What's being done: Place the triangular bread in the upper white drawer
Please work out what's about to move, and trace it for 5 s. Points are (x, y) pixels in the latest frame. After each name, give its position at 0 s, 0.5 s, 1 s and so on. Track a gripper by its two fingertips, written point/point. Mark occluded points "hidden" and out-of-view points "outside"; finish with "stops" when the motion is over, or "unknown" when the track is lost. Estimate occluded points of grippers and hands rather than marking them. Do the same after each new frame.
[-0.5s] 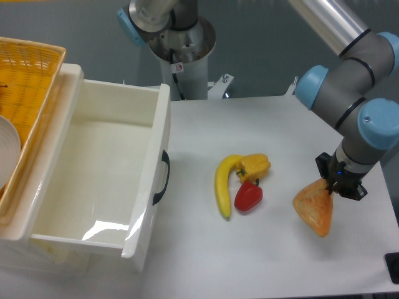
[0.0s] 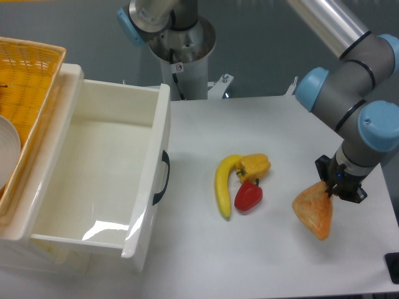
triangular bread: (314, 209) (295, 208) (275, 207) (231, 192) (159, 173) (120, 172) (122, 193) (126, 206) stops
gripper: (330, 193)/(328, 192) (322, 199)/(321, 198) (287, 190)/(287, 190) (249, 168)/(249, 168) (170, 150)/(170, 150) (138, 152)/(137, 151) (129, 163)/(121, 152) (133, 176)/(108, 145) (173, 180)/(137, 155) (240, 183)/(201, 162) (295, 169)/(258, 152)

